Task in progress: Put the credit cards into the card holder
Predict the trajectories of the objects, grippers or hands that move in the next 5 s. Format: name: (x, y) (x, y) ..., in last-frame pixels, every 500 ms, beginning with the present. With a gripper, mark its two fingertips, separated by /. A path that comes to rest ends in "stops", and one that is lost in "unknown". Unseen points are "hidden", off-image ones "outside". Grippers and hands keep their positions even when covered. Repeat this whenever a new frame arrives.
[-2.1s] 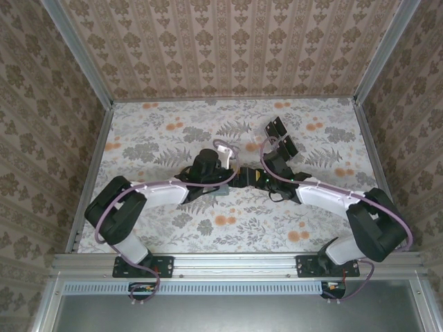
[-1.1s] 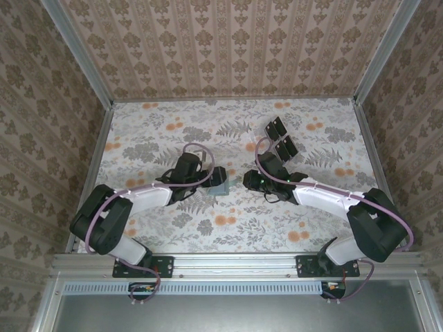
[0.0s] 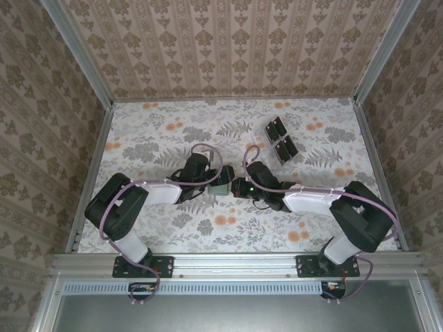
robot's left gripper: (212, 175)/(231, 172) (213, 175)/(231, 170) (205, 172)/(223, 165) (192, 168)/(214, 168) (190, 171)/(212, 172) stops
robot's right gripper: (232, 186)/(232, 186) (225, 188)/(225, 188) (225, 189)/(226, 189) (224, 188)/(225, 188) (224, 188)/(225, 188) (226, 187)/(227, 188) (236, 168)/(242, 169) (240, 174)/(243, 174) (236, 175)/(242, 175) (237, 177)/(239, 177) (233, 176)/(233, 176)

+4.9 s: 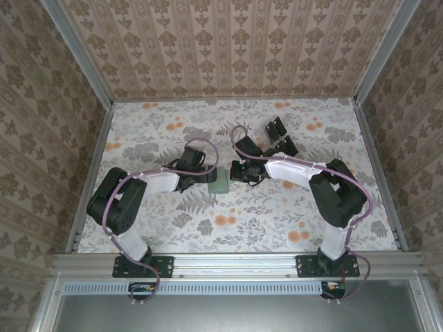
robot's left gripper: (189, 173)/(211, 173) (189, 173)/(211, 173) (189, 173)/(211, 173) (189, 173)/(211, 173) (189, 173)/(211, 172) (189, 172)/(211, 171) (179, 164)/(201, 160) (131, 144)/(157, 139) (126, 165)/(151, 164) (134, 159)/(158, 159) (134, 157)/(158, 157)
robot's right gripper: (234, 177)/(235, 177) (226, 173)/(226, 173) (221, 179)/(221, 179) (218, 178)/(219, 178) (219, 178)/(219, 178) (217, 177)/(221, 178) (209, 155)/(224, 158) (275, 129)/(298, 136) (312, 149)/(337, 155) (302, 158)/(326, 160) (299, 152)/(323, 154)

